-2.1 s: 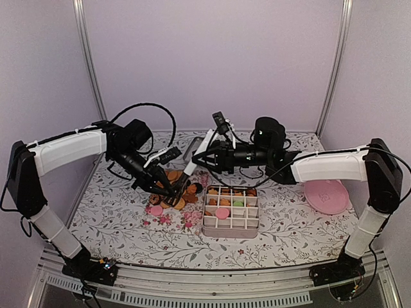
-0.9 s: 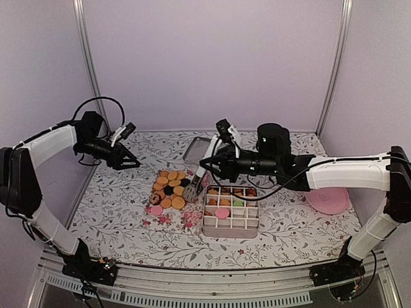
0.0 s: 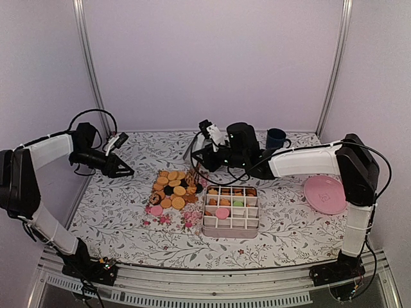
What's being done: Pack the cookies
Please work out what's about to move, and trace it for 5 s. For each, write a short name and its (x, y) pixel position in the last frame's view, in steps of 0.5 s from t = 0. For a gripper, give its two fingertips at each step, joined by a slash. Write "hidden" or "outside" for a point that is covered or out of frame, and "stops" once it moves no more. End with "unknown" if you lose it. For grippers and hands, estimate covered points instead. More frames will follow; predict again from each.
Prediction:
white-handled metal tongs: (196, 160) (195, 161) (195, 163) (202, 155) (229, 156) (240, 174) (243, 181) (243, 181) (242, 181) (234, 182) (226, 185)
orange-brown shaped cookie: (191, 189) (191, 189) (191, 189) (196, 182) (219, 186) (234, 204) (238, 209) (238, 211) (237, 215) stops
robot's right gripper: (193, 155)/(199, 151) (193, 157)/(200, 153) (193, 158)/(198, 155) (196, 157)/(200, 154) (227, 146)/(231, 143) (238, 169)/(242, 165) (238, 174)/(242, 170) (238, 174)/(242, 169) (237, 175)/(242, 169) (229, 181)/(233, 175) (221, 182)/(226, 174)

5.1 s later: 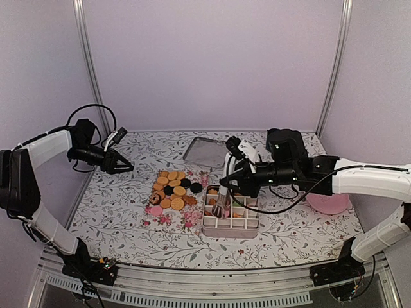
white-handled metal tongs: (224, 185) (222, 189) (222, 188) (221, 187) (217, 181) (212, 175) (196, 164) (180, 154) (174, 150) (173, 150) (172, 147)
robot's right gripper: (220, 183)/(225, 175) (217, 188)/(222, 179) (218, 185)/(223, 176) (217, 185)/(222, 176) (217, 185)/(222, 175) (209, 174)/(215, 165) (173, 153)/(180, 146) (166, 148)/(173, 142) (168, 149)/(175, 144) (169, 147)/(174, 143) (168, 143)/(174, 138)

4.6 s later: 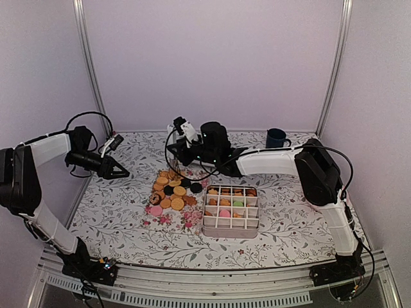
white-handled metal tongs: (173, 150) (171, 146) (171, 148) (171, 152) (171, 158) (171, 165) (173, 161) (177, 155) (187, 148) (218, 146) (245, 161)
round golden cookie: (173, 175) (174, 175) (174, 175) (173, 174) hidden hidden hidden (177, 172) (185, 170) (210, 176) (237, 197)
robot's right gripper: (169, 147)/(174, 143) (168, 140)/(174, 135) (167, 148)/(174, 142) (167, 150)/(175, 144) (165, 154)/(172, 147) (162, 162)/(169, 153) (165, 157)/(171, 151) (171, 151)/(176, 146) (182, 145)/(187, 141) (215, 131)/(219, 127) (247, 164)/(251, 160)

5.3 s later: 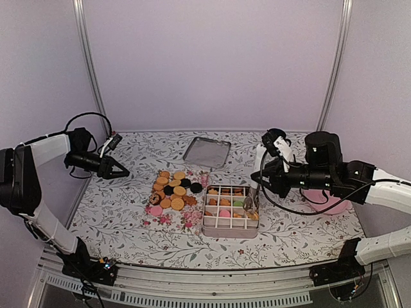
white-handled metal tongs: (255, 178) (257, 175) (256, 177) (255, 180) (255, 183) (255, 182) (227, 175) (184, 169) (158, 178) (150, 187) (157, 193)
robot's right gripper: (252, 176)/(256, 171) (254, 173)/(258, 168) (253, 173)/(257, 168) (253, 175)/(257, 171) (253, 179)/(257, 175) (252, 182)/(257, 176) (250, 171)/(256, 164) (180, 167)/(186, 160) (148, 181)/(153, 174) (144, 185)/(149, 176) (153, 197)/(157, 189)

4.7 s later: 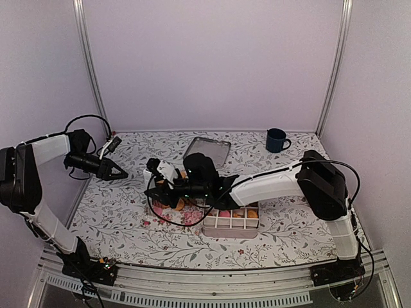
white-handled metal tongs: (151, 191) (162, 193) (164, 193) (162, 188) (162, 185) (164, 186) (165, 186) (164, 181) (165, 182) (167, 186) (168, 188)
round pink cookie: (157, 211) (164, 214) (167, 215) (168, 214) (167, 215) (168, 216) (170, 223) stops
round golden cookie: (166, 203) (166, 203) (166, 203) (166, 203) (166, 203) (167, 203) (168, 205) (168, 205) (168, 207) (169, 212) (169, 214)
robot's right gripper: (145, 194)/(150, 185) (161, 199)/(164, 192) (162, 198)/(166, 190) (154, 186)/(159, 178) (155, 181)/(160, 174) (159, 187)/(163, 180) (160, 199)/(164, 191) (154, 175)/(159, 167) (157, 182)/(162, 174) (164, 186)/(168, 181) (163, 190)/(169, 181)

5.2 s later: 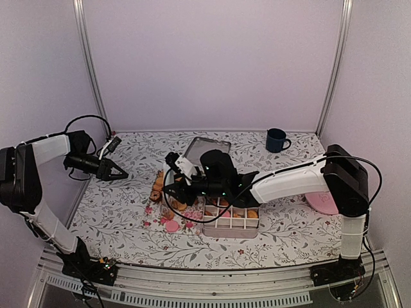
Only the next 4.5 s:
white-handled metal tongs: (167, 188) (165, 187) (164, 186) (163, 185) (198, 180) (209, 190) (210, 191) (209, 191) (193, 185) (165, 191)
round golden cookie: (168, 214) (168, 212) (169, 211) (169, 209) (199, 207) (210, 219) (211, 219) (210, 223) stops
robot's right gripper: (163, 190)/(169, 181) (161, 193)/(166, 185) (157, 194)/(162, 186) (159, 188)/(164, 180) (194, 177)/(200, 169) (206, 188)/(212, 182) (207, 190)/(214, 181) (207, 190)/(214, 181) (188, 172)/(196, 163) (161, 191)/(168, 181)

